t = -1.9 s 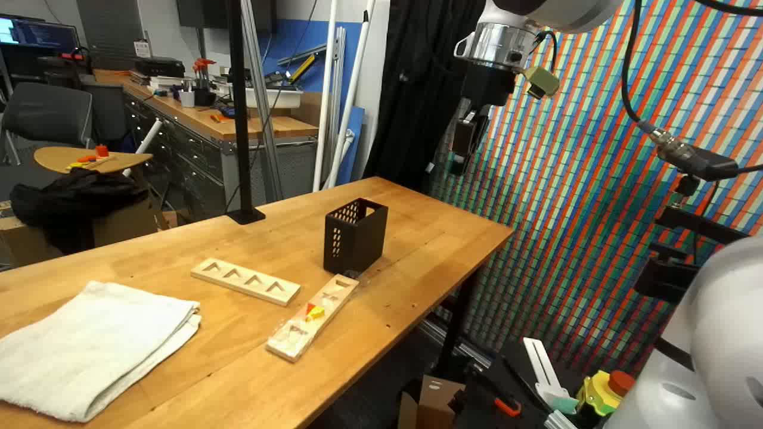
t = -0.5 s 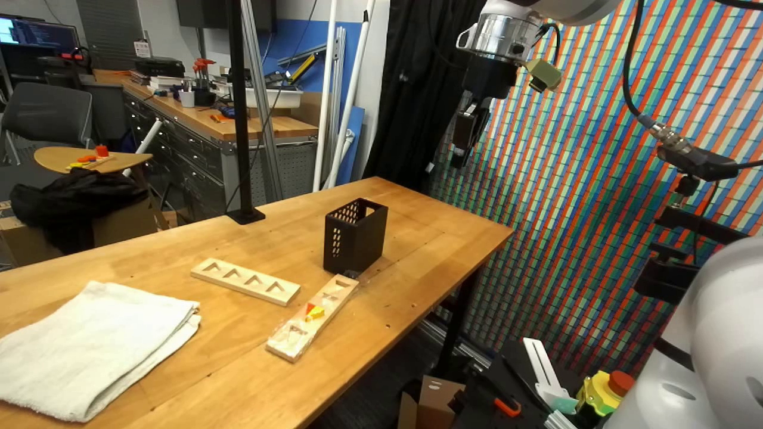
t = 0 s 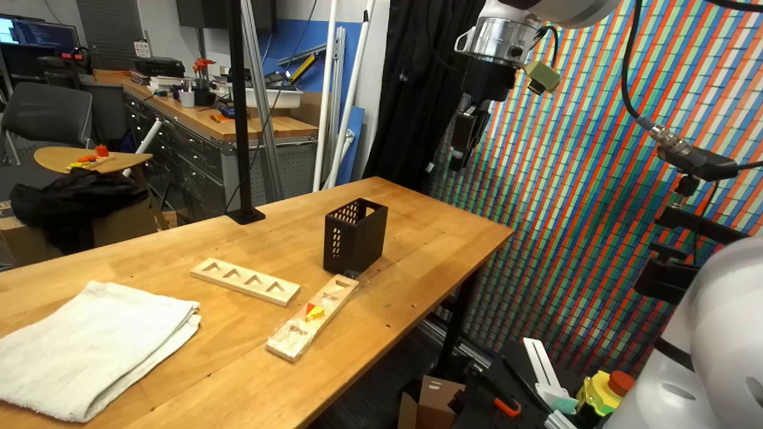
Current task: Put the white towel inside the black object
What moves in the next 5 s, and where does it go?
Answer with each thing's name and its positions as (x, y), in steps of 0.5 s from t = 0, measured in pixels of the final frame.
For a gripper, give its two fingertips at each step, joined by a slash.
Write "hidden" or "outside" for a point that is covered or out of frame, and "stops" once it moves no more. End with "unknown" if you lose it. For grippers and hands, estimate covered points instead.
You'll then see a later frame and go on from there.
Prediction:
gripper: (461, 166)/(456, 170) (444, 161)/(433, 172) (377, 154)/(368, 172) (318, 161)/(311, 183) (265, 160)/(257, 183) (214, 151)/(199, 174) (173, 158)/(147, 182) (118, 197)/(75, 227) (112, 243)/(60, 277) (104, 282)/(43, 319) (93, 326)/(24, 367)

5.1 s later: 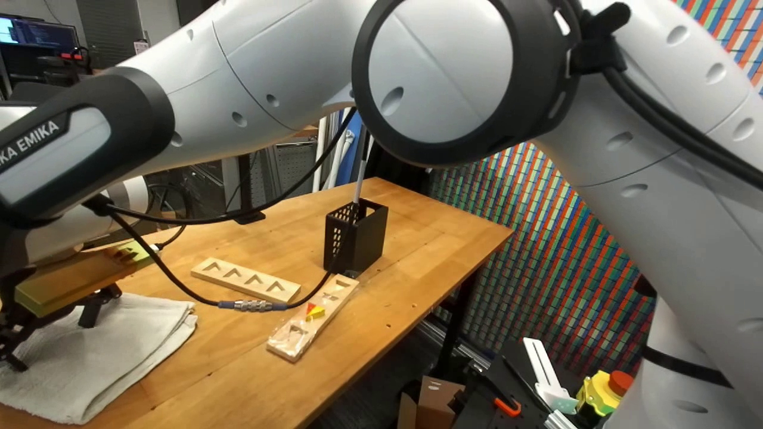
white towel: (88, 353) (79, 357) (80, 352) (142, 294) (203, 237) (264, 185) (319, 158) (344, 154) (346, 166) (343, 181) (346, 191)
gripper: (90, 331)/(21, 373) (58, 356)/(24, 376) (37, 344)/(34, 345) (66, 288)/(66, 288) (160, 214)/(159, 214) (247, 164)/(247, 164) (307, 144)/(307, 144) (330, 141)/(330, 141) (331, 154)/(331, 154) (328, 172)/(328, 172) (331, 187)/(331, 187)

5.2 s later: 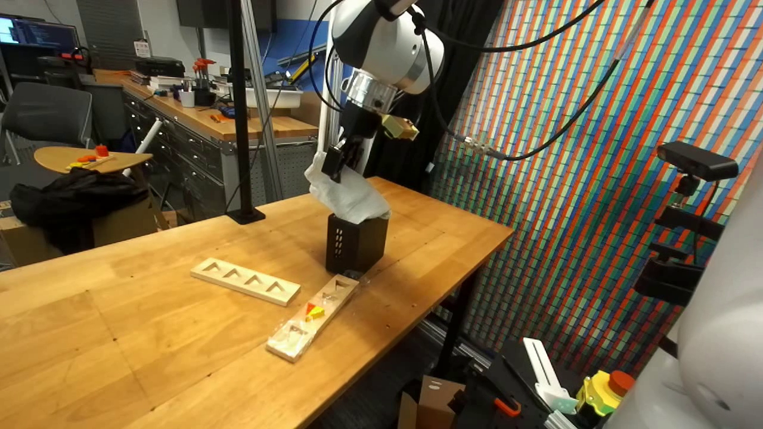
white towel: (347, 194) (358, 198) (361, 201) (364, 204) (368, 208) stops
gripper: (334, 187)/(334, 187) (349, 194)/(349, 194) (355, 200)/(355, 200) (364, 205)/(364, 205) (367, 214)/(367, 214) (364, 225)/(364, 225) (360, 232)/(360, 232) (360, 233)/(360, 233) (363, 226)/(360, 228) (367, 209)/(364, 214) (370, 200)/(367, 206)

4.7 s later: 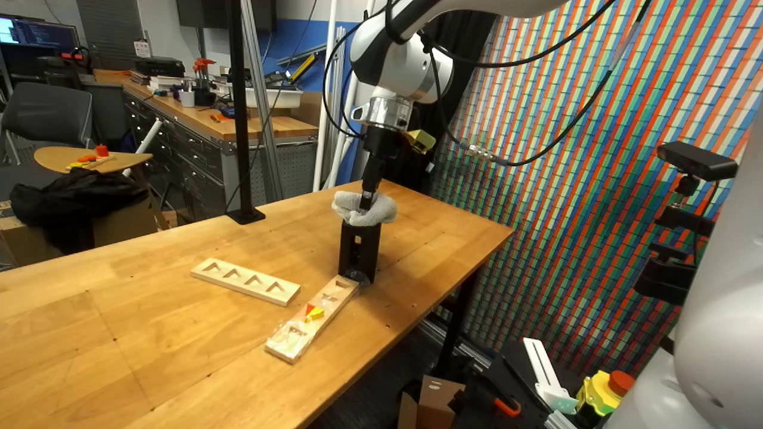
white towel: (364, 212) (364, 211) (364, 211) (364, 211) (364, 211) (364, 212) (361, 214) (360, 216) (358, 222) (355, 231) (354, 235)
plastic-wrapped wooden shape board with coloured pieces: (312, 318) (312, 318) (312, 318) (312, 318) (312, 318) (312, 318) (312, 318) (312, 318) (309, 323) (303, 331) (299, 335)
gripper: (369, 205)/(366, 210) (370, 189)/(368, 195) (370, 162)/(369, 167) (362, 174)/(362, 174) (364, 186)/(364, 186) (361, 198)/(361, 198) (356, 211)/(356, 211) (356, 214)/(356, 214) (356, 221)/(356, 221) (351, 237)/(351, 237) (350, 241)/(350, 241)

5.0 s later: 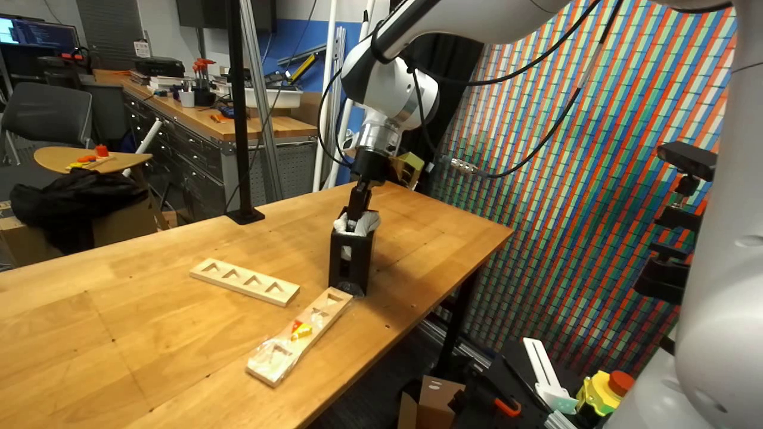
white towel: (354, 235) (360, 229) (377, 200) (378, 202) (381, 202) (380, 205) (376, 211) (371, 218) (367, 218) (364, 213) (352, 218)
black perforated container: (351, 256) (356, 248) (372, 219) (374, 222) (377, 222) (378, 224) (374, 232) (369, 240) (363, 238) (357, 231) (350, 235)
gripper: (350, 241)/(350, 241) (356, 234)/(356, 234) (372, 201)/(372, 201) (373, 204)/(373, 204) (376, 204)/(376, 204) (377, 202)/(377, 202) (375, 198)/(375, 200) (375, 190)/(373, 198) (373, 190)/(372, 197) (371, 191)/(370, 194) (370, 183)/(370, 183)

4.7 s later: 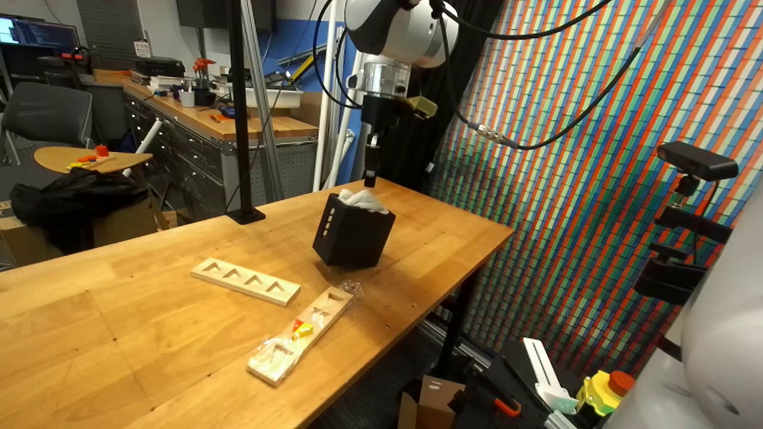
white towel: (359, 214) (345, 221) (345, 222) (345, 222) (345, 222) (345, 222) (349, 222) (352, 225) (353, 234) stops
gripper: (371, 187)/(371, 187) (368, 182)/(367, 182) (355, 183)/(355, 183) (336, 191)/(336, 191) (336, 197)/(336, 197) (337, 202)/(337, 202) (346, 203)/(346, 204) (351, 205)/(351, 206) (356, 218)/(356, 218) (359, 226)/(359, 226) (358, 214)/(358, 214)

